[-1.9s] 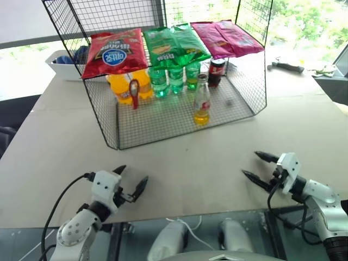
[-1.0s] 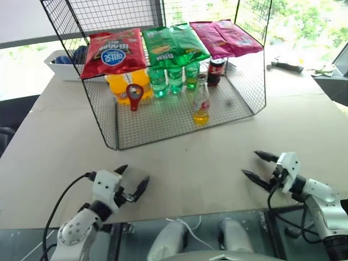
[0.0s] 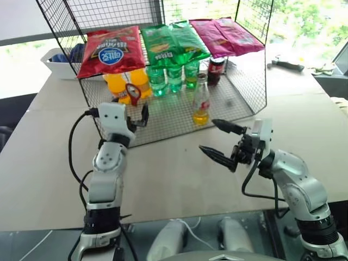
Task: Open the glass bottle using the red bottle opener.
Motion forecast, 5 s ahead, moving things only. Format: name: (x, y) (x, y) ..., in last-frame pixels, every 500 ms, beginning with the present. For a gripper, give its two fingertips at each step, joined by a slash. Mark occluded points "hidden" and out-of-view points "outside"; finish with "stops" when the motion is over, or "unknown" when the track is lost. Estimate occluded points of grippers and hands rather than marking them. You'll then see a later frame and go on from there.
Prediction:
red bottle opener: (133, 95) (132, 95) (132, 95) (132, 96) (134, 94) (135, 94) (139, 101) (176, 117) (190, 126) (192, 127) (192, 119)
left gripper: (118, 98)/(146, 102) (116, 87)/(145, 91) (122, 88)/(139, 89) (128, 89)/(134, 88) (134, 87)/(137, 86) (135, 87)/(139, 86) (141, 94)/(144, 93) (181, 111)/(183, 110) (196, 120)/(198, 119) (198, 121)/(200, 120) (196, 117)/(198, 116)
right gripper: (212, 121)/(198, 146) (212, 120)/(198, 145) (212, 119)/(198, 144) (212, 118)/(198, 144) (211, 112)/(197, 139) (212, 109)/(197, 135) (212, 110)/(197, 136) (199, 137)/(187, 155) (194, 142)/(184, 154) (192, 142)/(186, 148) (192, 136)/(188, 140)

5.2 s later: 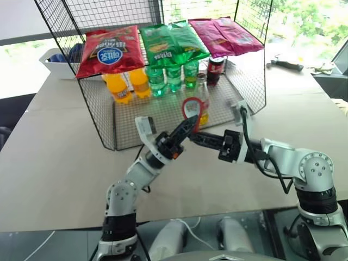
red bottle opener: (193, 115) (244, 97) (255, 88) (256, 90) (257, 93) (257, 94) (255, 95) (245, 89) (224, 93) (220, 94) (215, 95)
glass bottle with yellow drink: (202, 102) (202, 102) (202, 102) (205, 98) (201, 97) (199, 99) (199, 106) (194, 133) (194, 137) stops
red metal bottle cap: (202, 76) (202, 76) (202, 76) (212, 71) (203, 72) (199, 73) (199, 81) (195, 110) (193, 116) stops
left gripper: (196, 116)/(198, 115) (200, 129)/(203, 130) (189, 108)/(206, 120) (198, 97)/(216, 112) (193, 90)/(212, 103) (192, 89)/(211, 100) (194, 98)/(213, 106) (189, 124)/(212, 136) (187, 123)/(216, 141) (187, 120)/(213, 134) (188, 117)/(211, 126)
right gripper: (192, 133)/(189, 136) (239, 111)/(235, 113) (249, 102)/(245, 102) (250, 103)/(247, 104) (251, 106)/(247, 107) (251, 108)/(248, 108) (251, 107)/(247, 108) (245, 101)/(240, 103) (229, 101)/(225, 104) (226, 101)/(222, 105) (223, 101)/(219, 105)

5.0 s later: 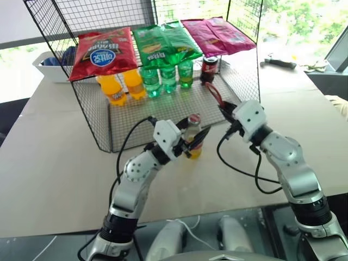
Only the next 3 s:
red bottle opener: (215, 95) (204, 113) (200, 119) (199, 117) (201, 113) (200, 109) (208, 104)
red metal bottle cap: (195, 117) (194, 117) (194, 117) (193, 117) (195, 115) (196, 150) hidden
right gripper: (223, 101)/(219, 105) (213, 110)/(211, 114) (208, 113)/(206, 118) (207, 112)/(206, 117) (208, 104)/(209, 109) (209, 95)/(209, 100) (216, 99)/(215, 103)

